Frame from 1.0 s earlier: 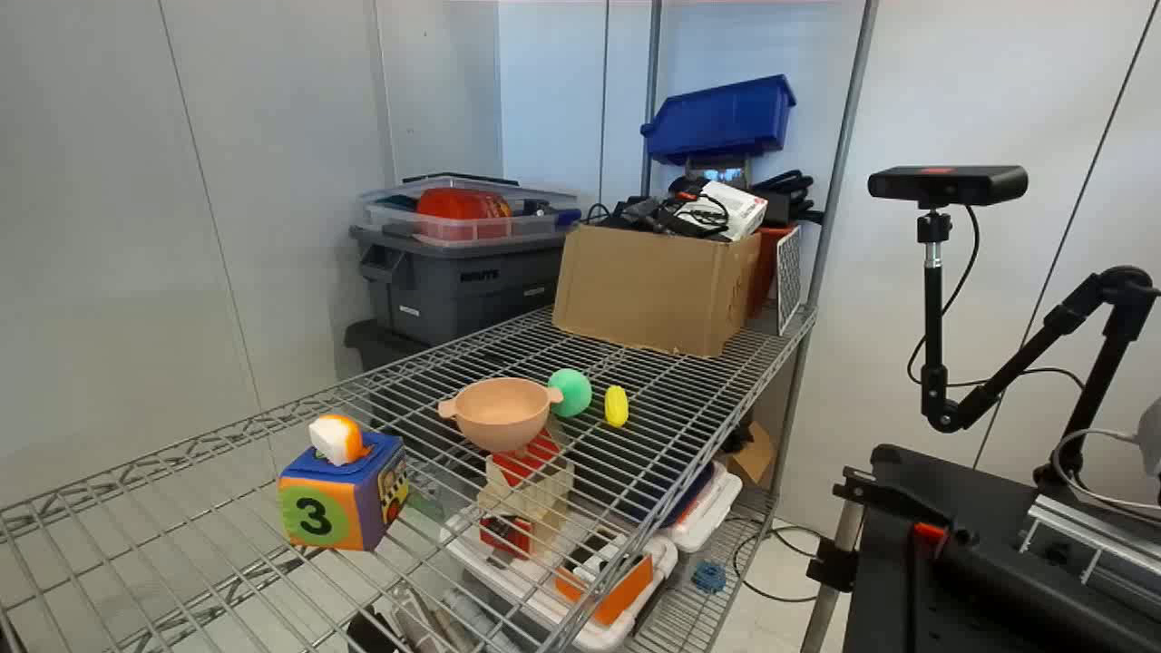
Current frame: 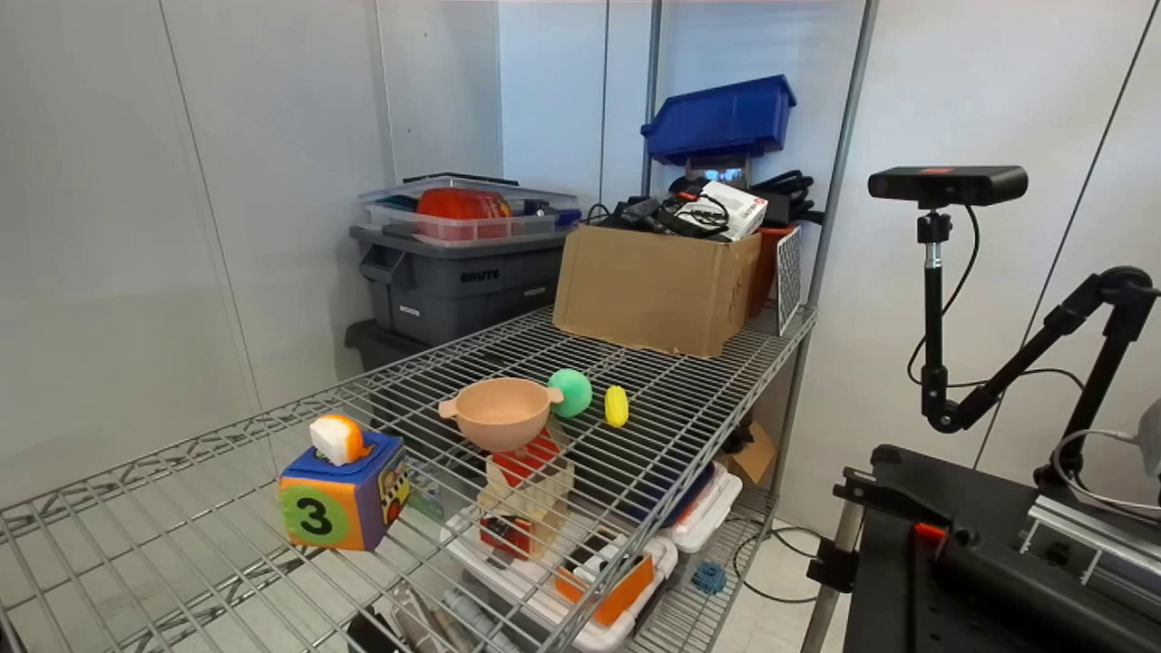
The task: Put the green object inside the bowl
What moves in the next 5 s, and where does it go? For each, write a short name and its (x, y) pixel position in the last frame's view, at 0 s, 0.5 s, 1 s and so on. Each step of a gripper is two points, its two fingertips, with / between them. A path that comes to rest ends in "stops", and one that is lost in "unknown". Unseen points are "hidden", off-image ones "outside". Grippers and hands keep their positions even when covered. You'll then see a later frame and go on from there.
green pear-shaped toy: (570, 392) (570, 392) (570, 392) (570, 392) (570, 392) (570, 392) (570, 392) (573, 394) (578, 395) (583, 392) (559, 366)
gripper: outside (792, 91)/(734, 49) (684, 204)/(615, 183) (667, 271)/(604, 261) (651, 320)/(589, 319) (616, 346)/(559, 344) (608, 367)/(553, 367) (609, 378)/(553, 381) (601, 387)/(569, 390) (591, 386)/(581, 386) (565, 356)/(556, 356)

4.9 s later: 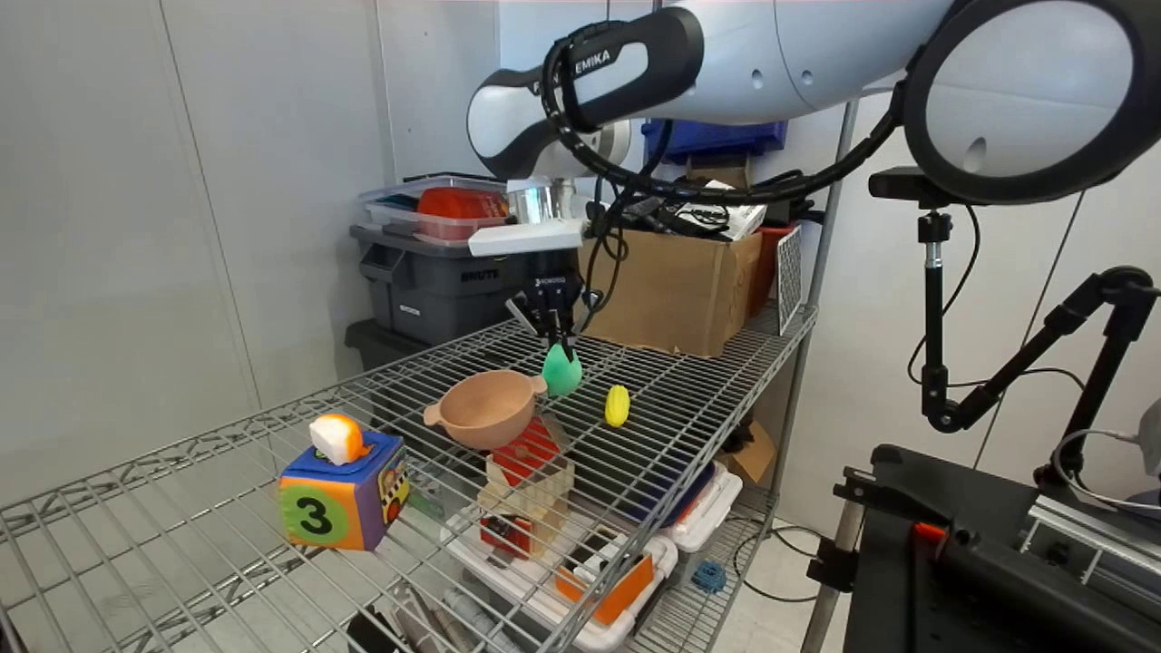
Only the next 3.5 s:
green pear-shaped toy: (562, 370) (539, 338) (508, 352) (497, 374) (502, 377) (477, 399) stops
gripper: (568, 361)/(559, 362) (550, 331)/(540, 331) (517, 337)/(507, 337) (507, 367)/(496, 367) (515, 368)/(499, 369) (533, 361)/(480, 364) (543, 349)/(473, 354) (547, 338)/(477, 344)

